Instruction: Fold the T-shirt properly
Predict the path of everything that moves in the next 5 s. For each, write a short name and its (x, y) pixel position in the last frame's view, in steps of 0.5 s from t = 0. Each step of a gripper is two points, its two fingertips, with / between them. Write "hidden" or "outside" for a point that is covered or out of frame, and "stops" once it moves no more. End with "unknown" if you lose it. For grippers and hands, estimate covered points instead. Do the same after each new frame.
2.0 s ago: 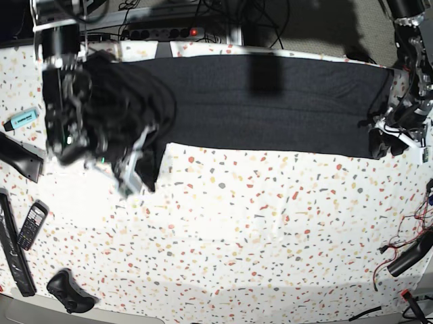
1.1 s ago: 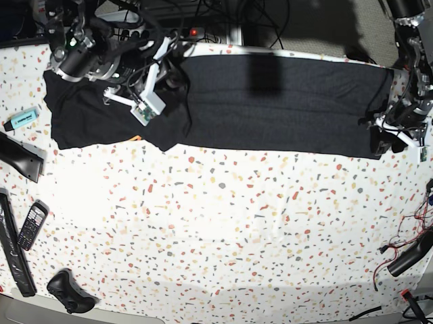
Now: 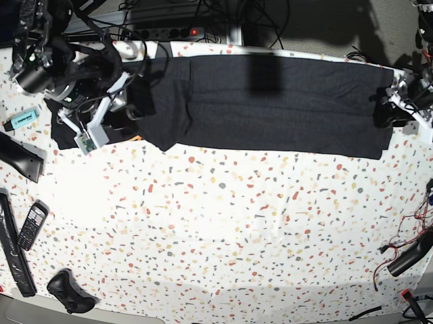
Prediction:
black T-shirt with colorful line print: (215, 105) (215, 105) (219, 106) (256, 112) (228, 111) (218, 111) stops
robot's left gripper: (398, 132)/(386, 133) (384, 123)/(375, 125) (379, 129)/(378, 129) (413, 144)/(412, 145) (333, 150)/(332, 149) (280, 144)/(268, 138) (293, 159)/(279, 151) (292, 125)/(292, 125) (262, 148)/(262, 148) (253, 178)/(253, 178) (315, 142)/(315, 142)

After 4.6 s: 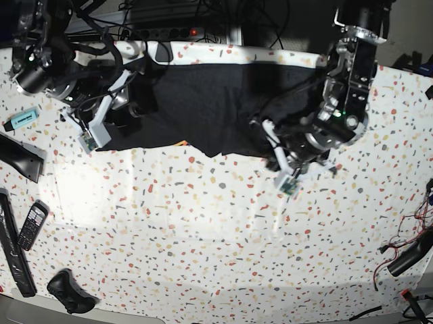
black T-shirt with colorful line print: (218, 111) (217, 110) (217, 110) (216, 110) (216, 110) (215, 111) (216, 111) (216, 111) (216, 111) (213, 113) (208, 115)
robot's left gripper: (266, 173)/(266, 173) (313, 134)/(313, 134) (292, 117)/(292, 117) (323, 158)/(323, 158) (299, 109)/(299, 109) (282, 103)/(282, 103) (226, 77)/(226, 77) (276, 127)/(276, 127) (271, 152)/(271, 152) (214, 163)/(214, 163) (256, 190)/(256, 190)
robot's right gripper: (144, 115)/(129, 127) (145, 115)/(129, 127) (145, 116)/(129, 128) (145, 116)/(129, 128) (145, 116)/(129, 128) (144, 116)/(129, 128) (144, 116)/(129, 128) (144, 116)/(128, 128) (144, 116)/(129, 127) (144, 116)/(129, 127) (132, 118)/(116, 127)

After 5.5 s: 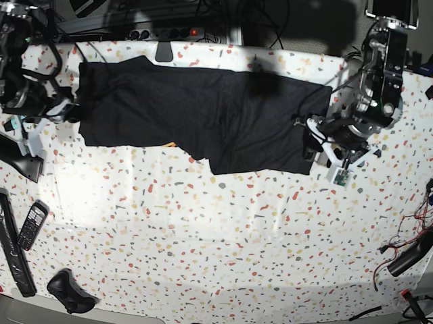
black T-shirt with colorful line print: (208, 115) (208, 115) (211, 115) (212, 120) (221, 126) (240, 124) (244, 123) (245, 123) (244, 128) (238, 145) (232, 168)
robot's left gripper: (327, 171)/(309, 165) (329, 169)/(310, 163) (329, 169)/(310, 163) (334, 164)/(315, 158) (336, 132)/(318, 124) (336, 132)/(318, 124) (345, 131)/(328, 123) (324, 141)/(312, 136) (298, 116)/(286, 112) (309, 159)/(298, 155) (284, 184)/(273, 181)
robot's right gripper: (81, 121)/(67, 125) (75, 106)/(65, 108) (111, 105)/(103, 105) (90, 132)/(88, 133) (174, 149)/(172, 151) (268, 146)/(265, 148) (318, 140)/(305, 153) (264, 169)/(259, 173) (210, 165)/(209, 165) (197, 136)/(197, 137) (220, 123)/(219, 124)

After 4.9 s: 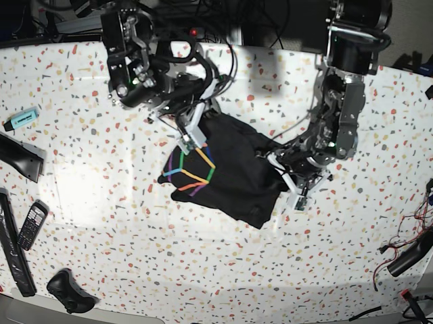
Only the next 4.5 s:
black T-shirt with colorful line print: (229, 168) (242, 166) (246, 166) (252, 162) (255, 152) stops
robot's left gripper: (278, 181)/(267, 178) (304, 196)/(294, 193) (298, 136)/(288, 131) (296, 149)/(285, 145) (298, 159)/(287, 155) (312, 137)/(312, 137) (370, 73)/(370, 73) (379, 11)/(379, 11) outside outside
robot's right gripper: (222, 117)/(222, 117) (188, 183)/(188, 183) (184, 201)/(184, 201) (205, 163)/(205, 163) (229, 119)/(228, 119) (168, 112)/(168, 112) (126, 35)/(125, 35) outside outside (132, 3)/(131, 3)

